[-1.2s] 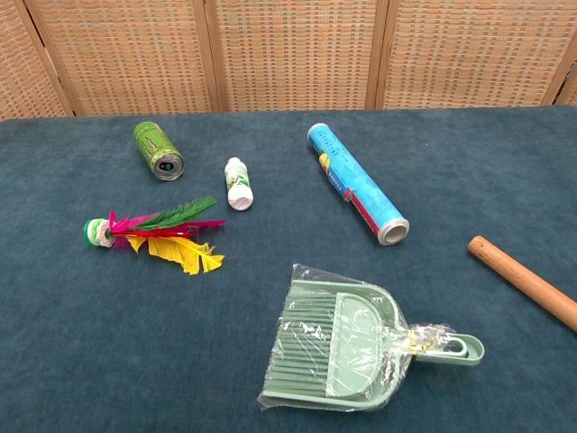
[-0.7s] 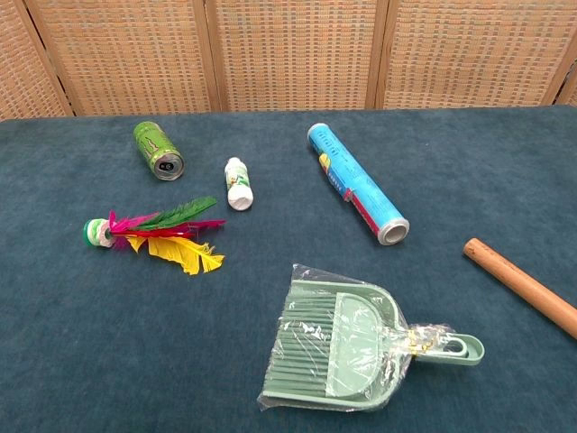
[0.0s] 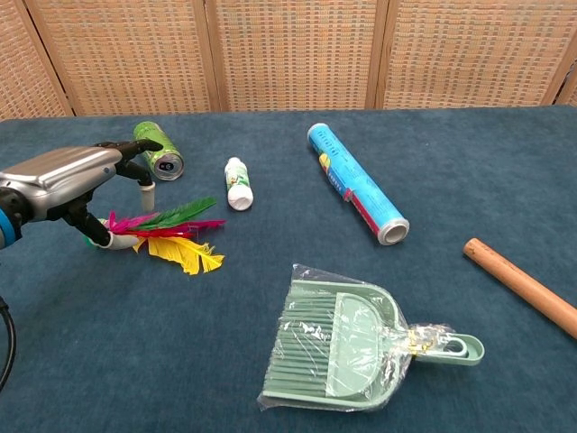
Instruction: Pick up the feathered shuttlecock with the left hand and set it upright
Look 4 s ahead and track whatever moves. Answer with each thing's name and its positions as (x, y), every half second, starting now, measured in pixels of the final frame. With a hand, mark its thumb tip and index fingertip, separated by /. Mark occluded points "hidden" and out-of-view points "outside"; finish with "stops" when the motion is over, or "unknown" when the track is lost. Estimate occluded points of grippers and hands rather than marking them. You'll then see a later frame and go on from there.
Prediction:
colorful feathered shuttlecock: (157, 235) (157, 235) (158, 235) (158, 235) (137, 192) (109, 160) (91, 167) (82, 176) (66, 173)
left robot hand: (137, 240)/(149, 209) (146, 241)/(154, 221) (156, 236)/(162, 225) (157, 231)/(163, 223) (123, 194)/(130, 187) (84, 165)/(93, 159) (66, 171)/(75, 166) (61, 187)/(72, 176) (49, 189)/(63, 170)

